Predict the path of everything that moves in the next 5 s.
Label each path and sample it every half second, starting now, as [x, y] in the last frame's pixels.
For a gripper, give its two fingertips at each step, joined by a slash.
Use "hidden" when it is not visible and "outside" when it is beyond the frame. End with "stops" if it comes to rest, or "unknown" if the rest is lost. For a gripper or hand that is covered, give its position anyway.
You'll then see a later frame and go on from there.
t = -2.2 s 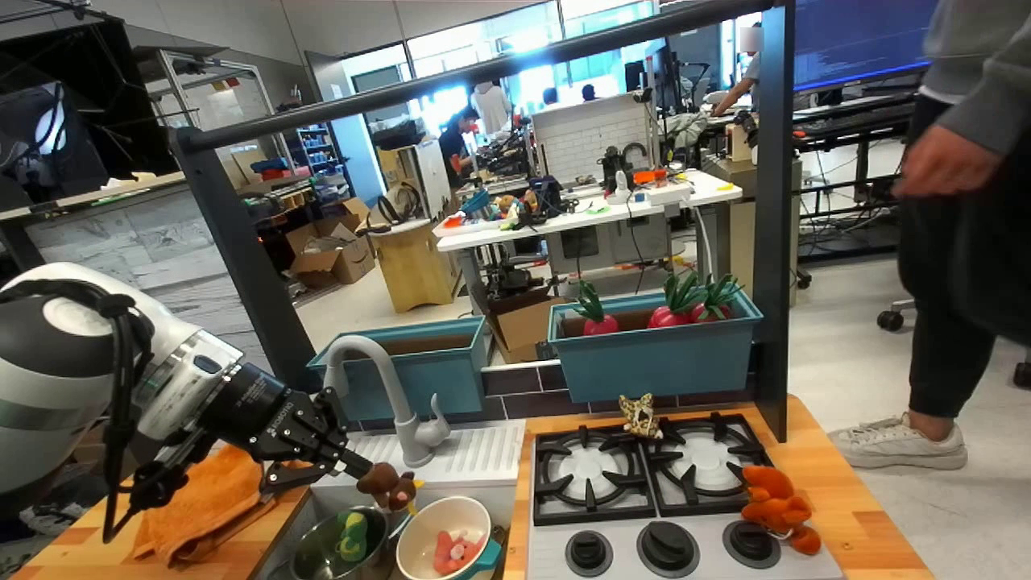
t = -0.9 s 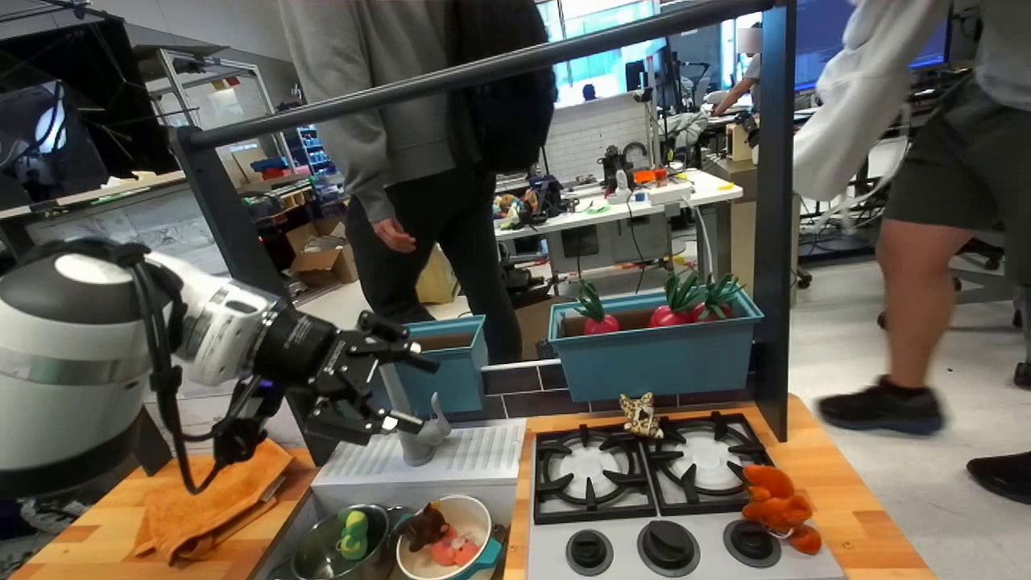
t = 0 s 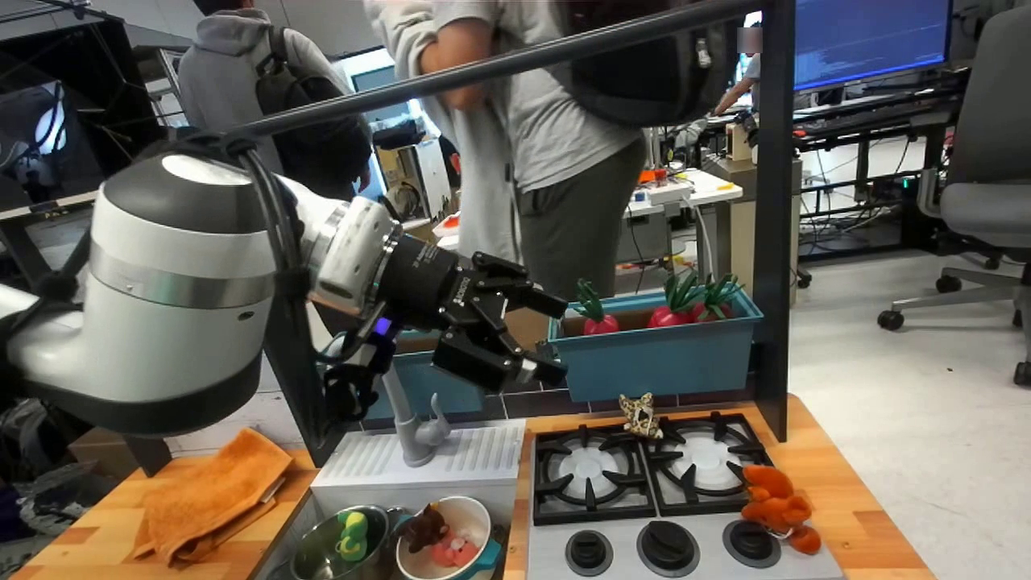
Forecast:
gripper: [562, 369]/[562, 310] [649, 277]/[614, 243] [612, 294]/[587, 266] [634, 364]/[592, 342] [635, 386]/[592, 367] [674, 417]/[628, 421] [663, 397]/[618, 405] [624, 395]/[571, 395] [660, 408]/[600, 404] [661, 416]/[619, 412] [646, 419]/[633, 418]

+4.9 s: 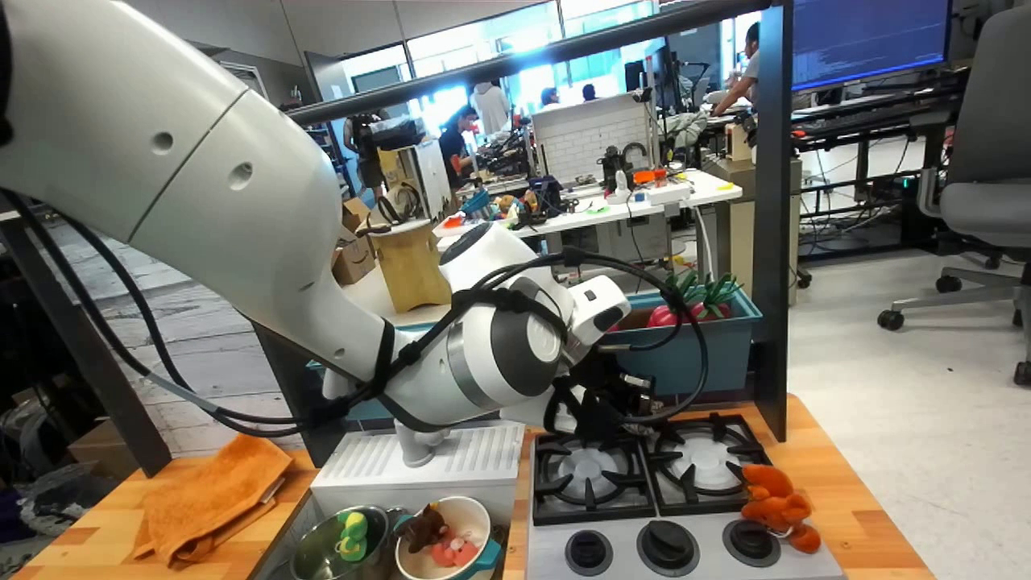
spotted leopard plush toy: [638, 416] [551, 424] [443, 463] [355, 513] [326, 538] [325, 551] [324, 562] stops
gripper: [648, 419]/[633, 418] [573, 413]/[563, 412] [444, 478]/[433, 479] [338, 544]/[324, 546] [339, 497]/[327, 501] [324, 480]/[305, 484] [346, 499]/[298, 506] [531, 455]/[466, 454] [748, 532]/[662, 503] [807, 531]/[730, 482] [832, 528]/[773, 482]

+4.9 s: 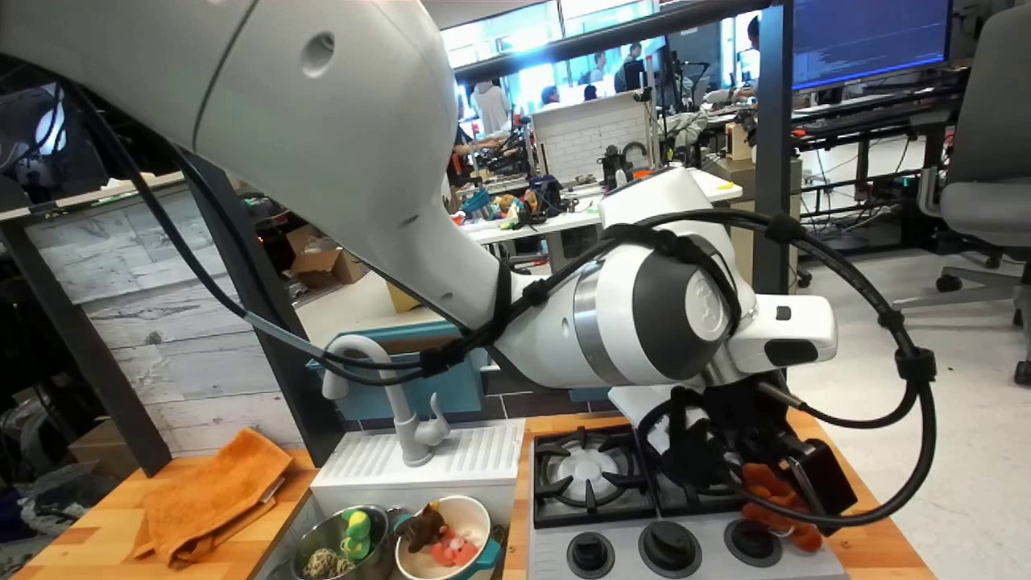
orange plush toy: [778, 507] [766, 500] [661, 440] [507, 421] [379, 503] [364, 534] [409, 516] [427, 535] [427, 551] stops
gripper: [834, 526]/[763, 474] [797, 500]/[770, 478] [678, 436]/[670, 431] [512, 404]/[506, 401] [366, 514]/[358, 512] [363, 524]/[354, 525] [420, 495]/[411, 497] [442, 477]/[405, 487] [384, 402]/[310, 427] [304, 392]/[212, 418] [272, 377]/[191, 420]

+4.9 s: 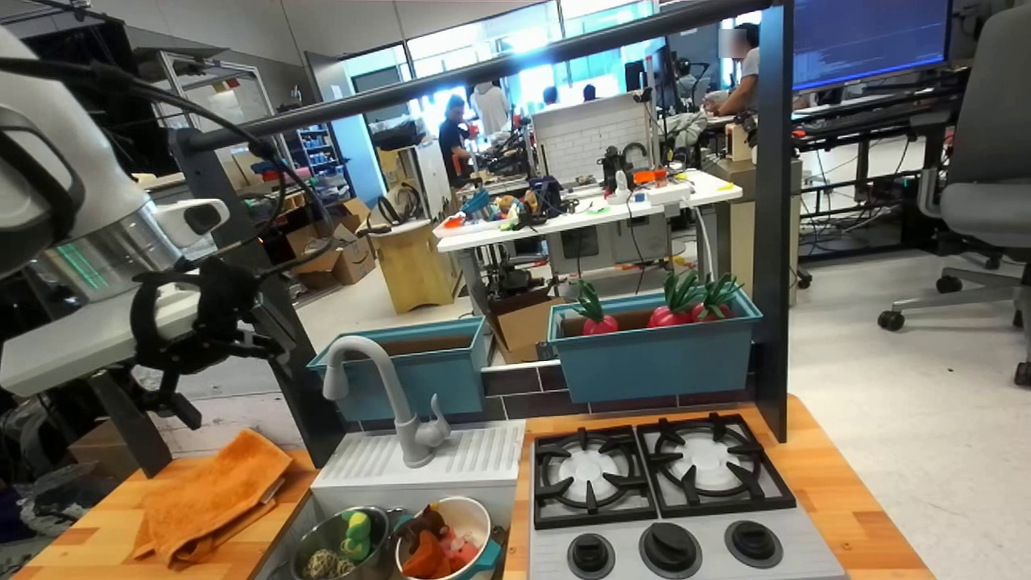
orange cloth: [209, 499] [209, 499] [209, 499] [209, 499] [209, 499] [209, 499] [209, 499] [209, 499] [209, 500] [207, 503] [185, 508]
gripper: [285, 379]/[203, 421] [191, 404]/[116, 444] [189, 428]/[114, 460] [206, 416]/[151, 424] [220, 440]/[171, 445] [252, 490]/[209, 496] [239, 462]/[197, 462] [230, 470]/[192, 463] [238, 484]/[195, 482] [244, 496]/[202, 496] [234, 510]/[192, 510]

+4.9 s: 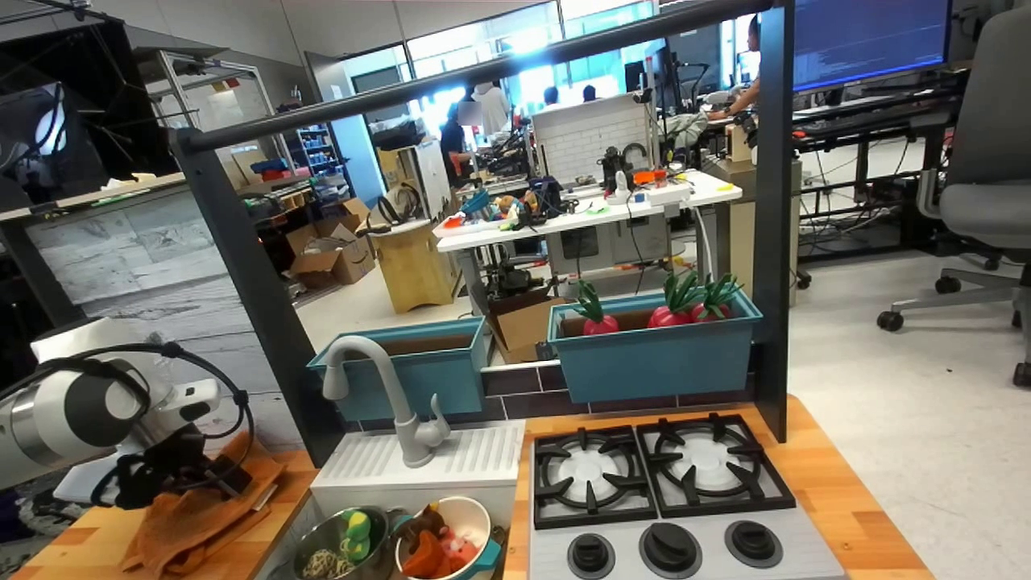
orange cloth: [203, 506] [141, 513] [151, 503] [229, 480] [139, 509] [204, 488] [215, 487] [136, 509] [183, 496] [229, 484] [163, 507]
gripper: [243, 505]/[202, 504] [176, 517]/[132, 519] [198, 502]/[162, 499] [270, 472]/[239, 476] [181, 498]/[139, 510] [260, 467]/[228, 482] [262, 462]/[230, 482] [141, 507]/[95, 530] [233, 470]/[199, 490] [276, 449]/[247, 471] [168, 497]/[129, 521]

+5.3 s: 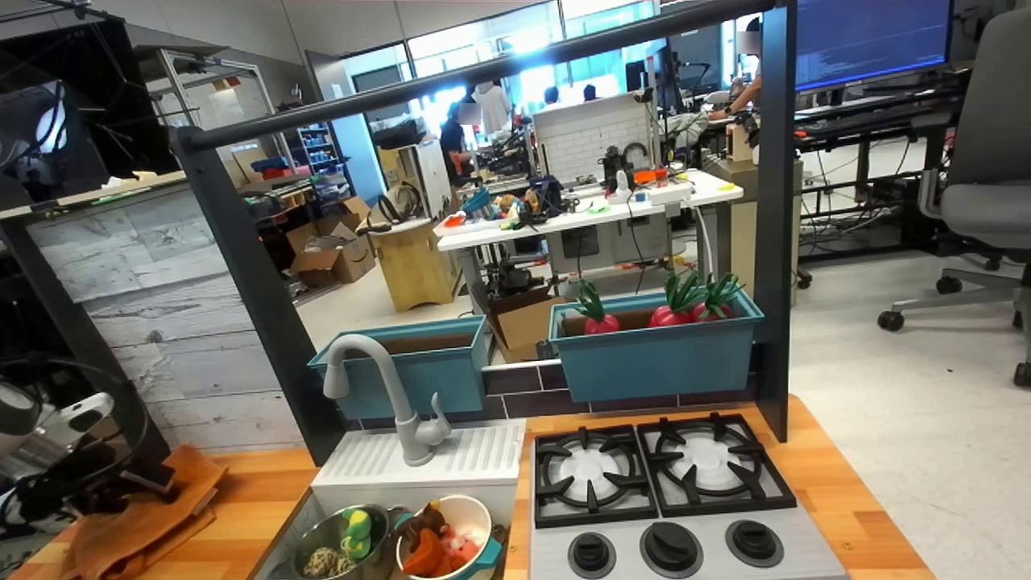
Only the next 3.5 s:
orange cloth: [140, 519] [116, 530] [92, 541] [78, 567] [126, 564] [132, 561] [124, 561] hidden
gripper: [181, 500]/[144, 517] [255, 491]/[213, 495] [147, 544]/[86, 549] outside [142, 576]/[95, 561] [116, 570]/[104, 566] [126, 521]/[125, 521] [72, 479]/[71, 479]

